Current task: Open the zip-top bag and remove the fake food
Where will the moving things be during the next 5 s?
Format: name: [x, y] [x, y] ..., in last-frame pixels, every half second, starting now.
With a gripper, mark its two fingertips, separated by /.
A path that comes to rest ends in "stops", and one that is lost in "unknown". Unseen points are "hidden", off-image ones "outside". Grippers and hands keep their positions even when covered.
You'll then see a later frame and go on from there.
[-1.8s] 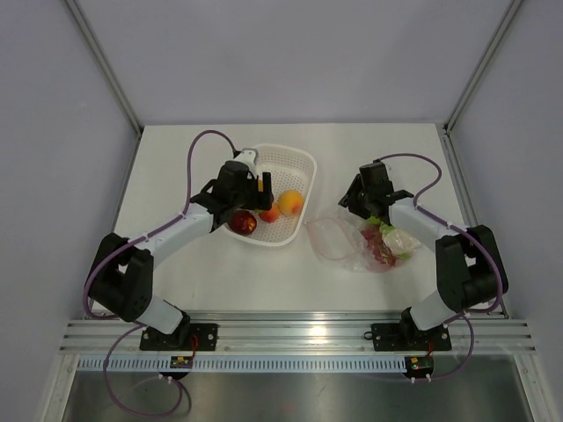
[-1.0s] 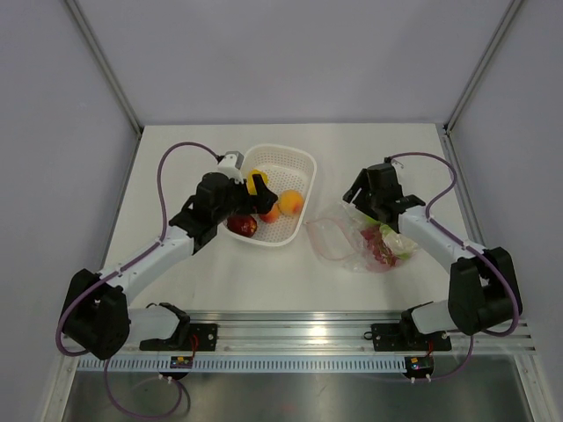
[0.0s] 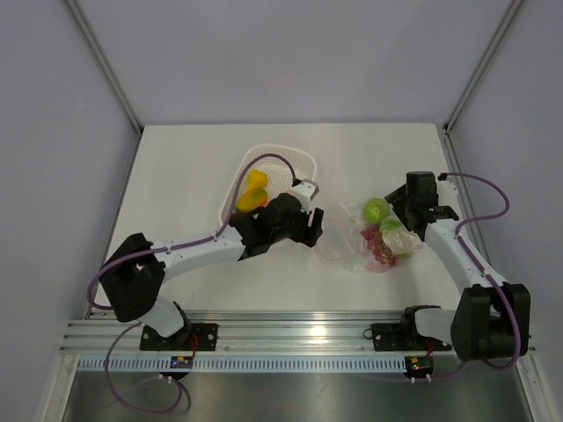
robot's left gripper: [301, 221]/[321, 231] [311, 230]/[327, 238] [317, 232]/[334, 242] [320, 237]/[341, 251] [321, 232]/[343, 247] [321, 229]/[343, 245] [320, 229]/[342, 245] [310, 230]/[334, 244] [318, 226]/[341, 238] [336, 229]/[344, 234] [336, 231]/[336, 231]
robot's right gripper: [391, 199]/[403, 216] [393, 199]/[403, 216] [388, 200]/[399, 216] [382, 207]/[388, 215] [378, 213]/[378, 213] [386, 201]/[386, 201] [395, 198]/[395, 198] [398, 203]/[398, 203] [399, 204]/[399, 204] [399, 205]/[399, 205] [408, 209]/[408, 209]

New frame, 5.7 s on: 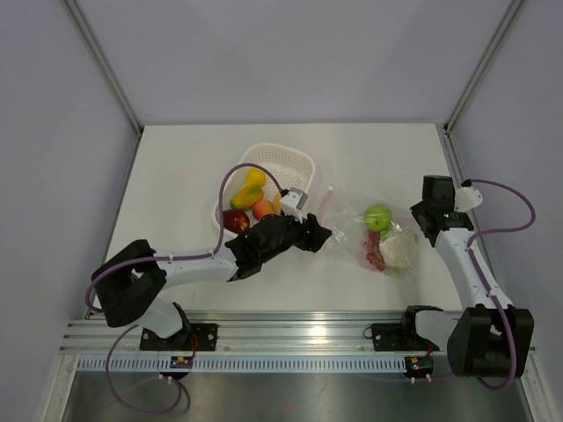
clear zip-top bag: [370, 231] [375, 227] [378, 226] [377, 226] [377, 227] [378, 229] [378, 229] [378, 228] [377, 227] [380, 229] [383, 231]
green apple: [377, 218] [346, 221] [337, 212] [338, 210] hidden hidden hidden hidden hidden hidden hidden
red grape bunch: [375, 251] [383, 243] [387, 242] [387, 242] [387, 244] [387, 245] [387, 245] [386, 246] [385, 246] [386, 247] [388, 250]
white cauliflower with green leaves: [397, 249] [403, 244] [409, 242] [409, 242] [408, 243] [407, 244] [407, 244] [407, 244] hidden hidden [410, 240]
robot's left gripper: [316, 224]/[331, 231] [307, 225]/[328, 233] [305, 219]/[328, 226] [281, 200]/[306, 203] [253, 194]/[279, 192] [239, 193]/[265, 188] [241, 196]/[267, 191] [240, 196]/[266, 192] [240, 197]/[266, 192] [258, 199]/[284, 200] [282, 210]/[307, 218]
robot's right gripper: [422, 213]/[422, 213] [429, 208]/[430, 209] [420, 192]/[439, 215] [389, 186]/[412, 203] [334, 199]/[360, 203] [320, 214]/[343, 212] [332, 214]/[340, 213] [321, 216]/[338, 213] [333, 217]/[340, 216] [336, 214]/[336, 214] [336, 223]/[336, 223]

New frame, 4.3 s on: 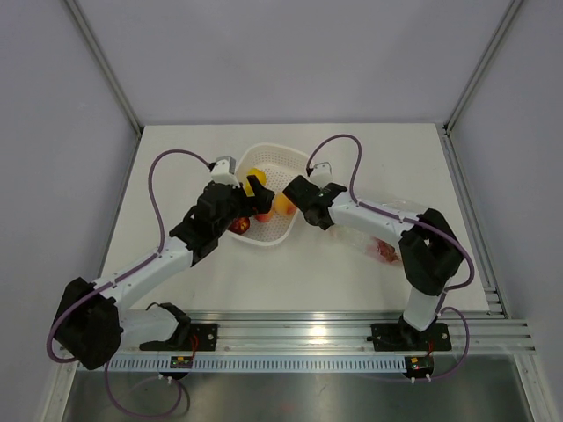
clear zip-top bag: [378, 228] [383, 230] [384, 231] [385, 230] [386, 231] [386, 232] [384, 235] [384, 237] [385, 240] stops
green apple: hidden hidden hidden [369, 227] hidden hidden [368, 232] [368, 233] [365, 237] [358, 241] [351, 242]
robot's left gripper: [247, 195]/[273, 193] [278, 207]/[304, 215] [290, 215]/[315, 224] [313, 223]/[335, 237] [322, 224]/[342, 238] [333, 225]/[350, 242] [332, 226]/[350, 246] [333, 227]/[351, 248] [341, 229]/[357, 252] stops
robot's right gripper: [337, 214]/[337, 214] [336, 220]/[336, 220] [343, 231]/[343, 231] [343, 235]/[352, 234] [347, 232]/[356, 231] [349, 228]/[363, 228] [369, 212]/[382, 217] [374, 216]/[386, 223] [370, 223]/[381, 229] [358, 227]/[368, 232] [354, 229]/[360, 232]

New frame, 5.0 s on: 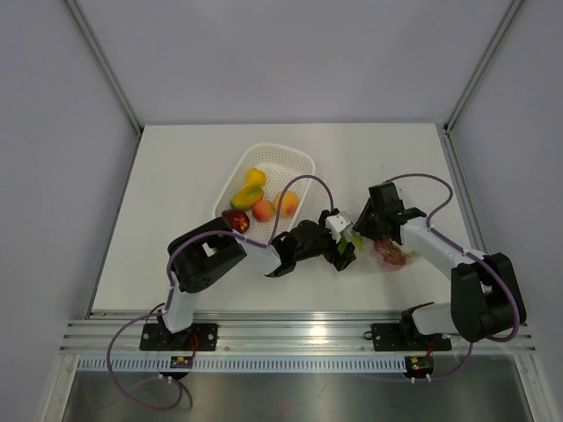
clear zip-top bag: [384, 243] [384, 243] [382, 244] [375, 243] [372, 242] stops
green apple: [351, 242] [348, 239] [345, 235] [328, 227] [316, 217] [267, 190] [256, 178] [264, 164] [287, 172] [278, 179] [274, 182]
robot's left gripper: [342, 232]/[359, 254] [343, 232]/[357, 251] [339, 227]/[354, 245] [317, 226]/[336, 239] [308, 209]/[328, 220] [252, 188]/[275, 191] [244, 180]/[268, 181] [252, 168]/[278, 169] [251, 171]/[279, 169] [260, 179]/[285, 176] [302, 218]/[324, 229]
robot's right gripper: [354, 229]/[360, 232] [356, 228]/[361, 231] [363, 233]/[367, 236] [367, 233]/[371, 236] [368, 233]/[371, 236] [368, 234]/[371, 236] [369, 233]/[372, 236] [369, 233]/[372, 235] [369, 230]/[372, 233] stops

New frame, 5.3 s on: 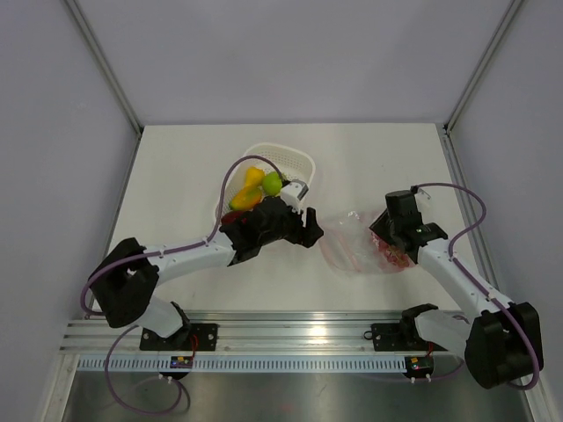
red grape bunch: [391, 250] [391, 248] [390, 248] [390, 247] [390, 247] [390, 247] [390, 247] [390, 247] [386, 246] [379, 245] [373, 244]
white cauliflower with green leaves: hidden hidden hidden [408, 240] [408, 240] [408, 240] [408, 240] [408, 240] [405, 239] [398, 238] [392, 238]
robot's left gripper: [305, 224]/[323, 232] [323, 241]/[328, 243] [328, 255]/[337, 258] [329, 247]/[346, 254] [325, 245]/[342, 253] [316, 242]/[340, 251] [318, 243]/[342, 250] [333, 244]/[355, 246] [343, 245]/[345, 245] [328, 234]/[328, 234] [316, 229]/[316, 229]
robot's right gripper: [373, 225]/[379, 230] [378, 224]/[384, 229] [386, 223]/[393, 230] [393, 218]/[415, 237] [399, 216]/[423, 237] [405, 216]/[426, 238] [403, 215]/[424, 237] [404, 213]/[424, 235] [402, 211]/[422, 234] [396, 201]/[418, 222] [394, 208]/[416, 227]

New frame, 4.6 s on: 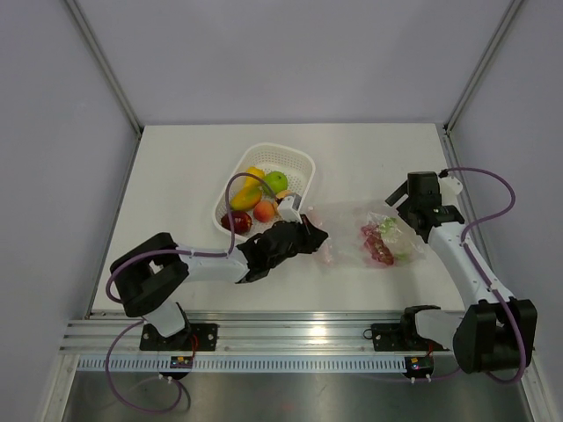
clear zip-top bag: [367, 234] [362, 233] [358, 233] [360, 231] [362, 228] [367, 225] [369, 227] [369, 223] [372, 217] [375, 212] [375, 209]
red grape bunch: [376, 244] [371, 243] [368, 243] [370, 241] [373, 238] [381, 235] [385, 236] [387, 233] [391, 230] [396, 226] [395, 224]
white cauliflower with green leaves: [396, 238] [391, 238] [387, 238] [387, 234] [388, 229] [392, 223] [393, 225] [394, 220] [397, 214] [400, 209] [399, 206]
robot's left gripper: [326, 233]/[326, 233] [314, 231]/[314, 231] [313, 231]/[313, 231] [313, 231]/[313, 231] [319, 228]/[319, 228] [323, 226]/[323, 226] [328, 229]/[328, 229] [329, 226]/[329, 226] [328, 225]/[328, 225] [325, 221]/[325, 221] [334, 224]/[334, 224]
robot's right gripper: [396, 202]/[417, 222] [393, 211]/[415, 228] [383, 219]/[405, 233] [391, 227]/[392, 227] [401, 216]/[401, 216] [408, 204]/[408, 204] [408, 205]/[408, 205] [409, 198]/[409, 198] [408, 196]/[408, 196] [412, 193]/[412, 193] [409, 183]/[409, 183]

